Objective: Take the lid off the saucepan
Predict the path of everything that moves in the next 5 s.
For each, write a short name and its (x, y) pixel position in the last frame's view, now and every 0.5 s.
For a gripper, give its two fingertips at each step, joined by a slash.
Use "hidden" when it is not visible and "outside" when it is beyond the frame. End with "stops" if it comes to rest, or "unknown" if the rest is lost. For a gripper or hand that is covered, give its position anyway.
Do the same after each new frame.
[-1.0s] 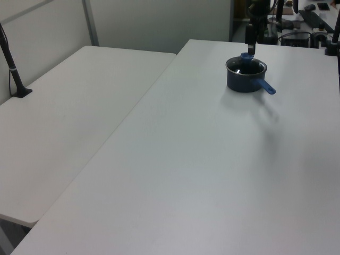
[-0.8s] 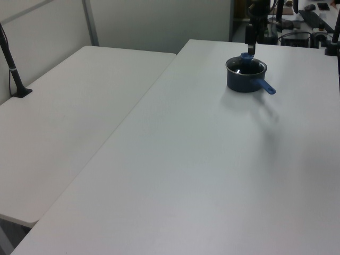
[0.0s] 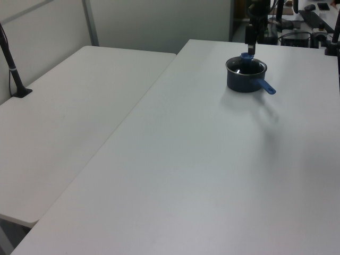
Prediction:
glass lid with blue knob: (246, 65) (246, 65) (246, 65) (246, 65) (246, 65) (246, 65) (246, 65) (246, 65) (240, 65) (227, 75) (223, 99)
gripper: (260, 43)/(251, 55) (265, 33)/(255, 43) (270, 24)/(256, 32) (263, 38)/(249, 45) (257, 48)/(245, 57) (252, 50)/(243, 59) (250, 52)/(242, 61) (248, 58)/(243, 64) (244, 56)/(239, 62) (228, 64)/(223, 71) (224, 90)/(220, 99)

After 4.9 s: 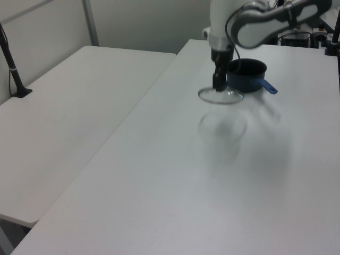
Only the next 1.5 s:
glass lid with blue knob: (221, 95) (233, 121) (236, 128) (236, 128)
gripper: (223, 85)/(219, 94) (234, 114)/(233, 124) (236, 111)/(233, 128) (245, 79)/(239, 95)

